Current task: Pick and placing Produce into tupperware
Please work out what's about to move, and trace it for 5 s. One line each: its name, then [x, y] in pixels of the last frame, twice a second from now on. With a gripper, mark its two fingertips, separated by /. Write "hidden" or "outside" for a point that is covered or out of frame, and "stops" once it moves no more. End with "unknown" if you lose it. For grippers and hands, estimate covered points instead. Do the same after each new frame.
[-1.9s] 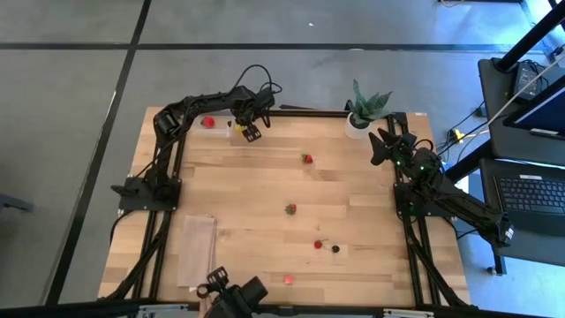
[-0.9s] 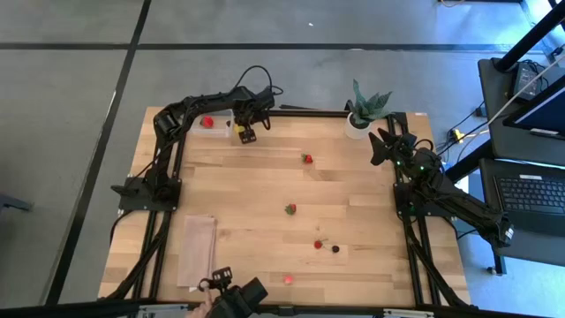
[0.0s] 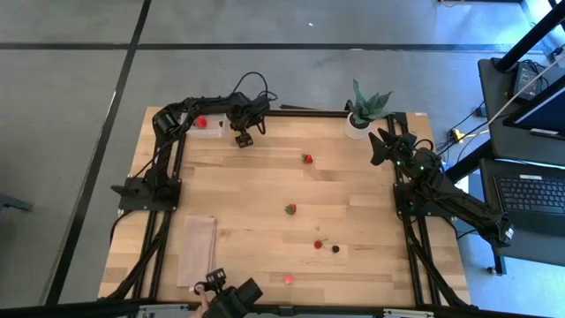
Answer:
yellow fruit: hidden hidden [237, 128] hidden hidden hidden hidden [210, 117] [210, 120] [207, 125] [201, 130]
robot's left gripper: [234, 123]/[240, 137] [238, 123]/[244, 137] [239, 127]/[243, 136] [239, 127]/[243, 136] [245, 116]/[250, 125] [215, 95]/[224, 103] [204, 107]/[214, 114] [204, 115]/[213, 121] [204, 114]/[214, 120] [201, 111]/[213, 120] [223, 102]/[234, 114]

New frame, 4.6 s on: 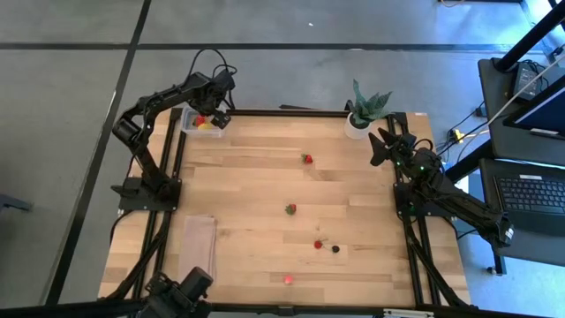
robot's left gripper: [201, 111]/[213, 121] [238, 106]/[245, 118] [271, 143]/[272, 159] [290, 188]/[289, 204] [295, 199]/[293, 215] [293, 200]/[291, 215] [293, 201]/[293, 214] [292, 203]/[292, 214] [293, 205]/[293, 212] [301, 184]/[300, 192] [280, 139]/[280, 147]
robot's right gripper: [369, 134]/[378, 129] [369, 134]/[378, 129] [369, 134]/[378, 129] [369, 134]/[378, 129] [366, 138]/[374, 132] [359, 148]/[366, 140] stops

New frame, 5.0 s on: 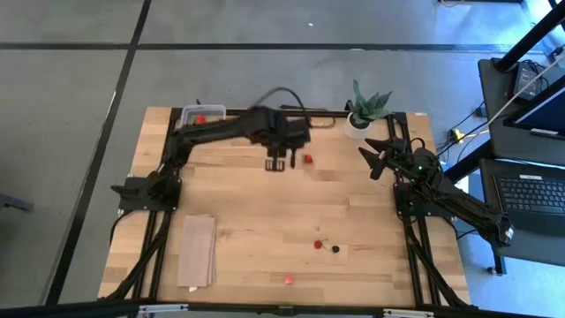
robot's left gripper: [280, 139]/[280, 147] [235, 98]/[238, 106] [210, 103]/[215, 109] [206, 115]/[212, 120] [205, 114]/[211, 119] [205, 114]/[212, 119] [209, 111]/[217, 118] [261, 144]/[260, 156] [280, 194]/[276, 207] [292, 228]/[286, 240] [294, 254]/[285, 265]

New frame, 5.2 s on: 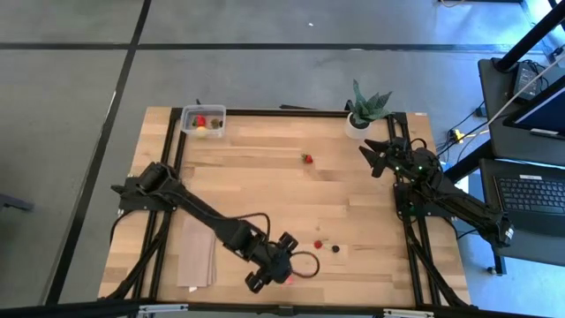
small pink fruit: [288, 279] hidden hidden hidden hidden hidden hidden hidden hidden [253, 129] [229, 91]
robot's left gripper: [290, 265]/[281, 276] [295, 277]/[288, 288] [295, 275]/[288, 287] [291, 276]/[285, 288] [293, 276]/[287, 288] [295, 271]/[290, 283] [294, 272]/[290, 284] [292, 276]/[290, 282] [292, 223]/[292, 230] [249, 115]/[253, 120] [213, 82]/[219, 86]

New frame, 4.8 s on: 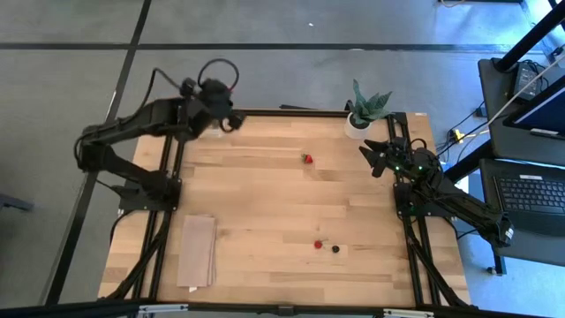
small pink fruit: [229, 91] hidden hidden hidden hidden [208, 125] hidden [208, 125] stops
robot's left gripper: [224, 88]/[229, 91] [208, 88]/[213, 91] [200, 114]/[205, 117] [203, 119]/[208, 122] [202, 118]/[209, 122] [221, 103]/[227, 107] [254, 118]/[258, 124] [271, 144]/[273, 149] [270, 148]/[271, 152] stops
robot's right gripper: [360, 148]/[365, 142] [360, 148]/[365, 142] [360, 148]/[365, 141] [360, 148]/[365, 141] [360, 148]/[365, 141] [359, 148]/[364, 142] [362, 160]/[363, 148] [339, 162]/[340, 148] [312, 159]/[315, 147] [308, 158]/[312, 146] [308, 168]/[311, 156]

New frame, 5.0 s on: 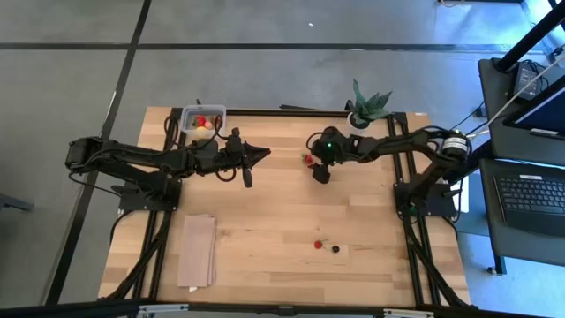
red strawberry: [307, 159] [308, 158] [309, 158] [307, 158] [277, 170] [257, 189] [253, 193] stops
robot's left gripper: [270, 150]/[270, 151] [270, 150]/[270, 151] [269, 147]/[270, 150] [269, 146]/[270, 150] [269, 146]/[271, 151] [266, 144]/[268, 151] [258, 142]/[260, 148] [259, 144]/[260, 148] [258, 144]/[260, 150] [258, 141]/[261, 153] [259, 148]/[262, 164]
robot's right gripper: [308, 168]/[311, 156] [306, 168]/[310, 156] [307, 162]/[311, 154] [306, 162]/[309, 156] [277, 172]/[277, 166] [253, 195]/[253, 188] [254, 197]/[254, 190] [254, 197]/[255, 188] [270, 173]/[270, 161] [318, 163]/[319, 152] [329, 163]/[331, 152]

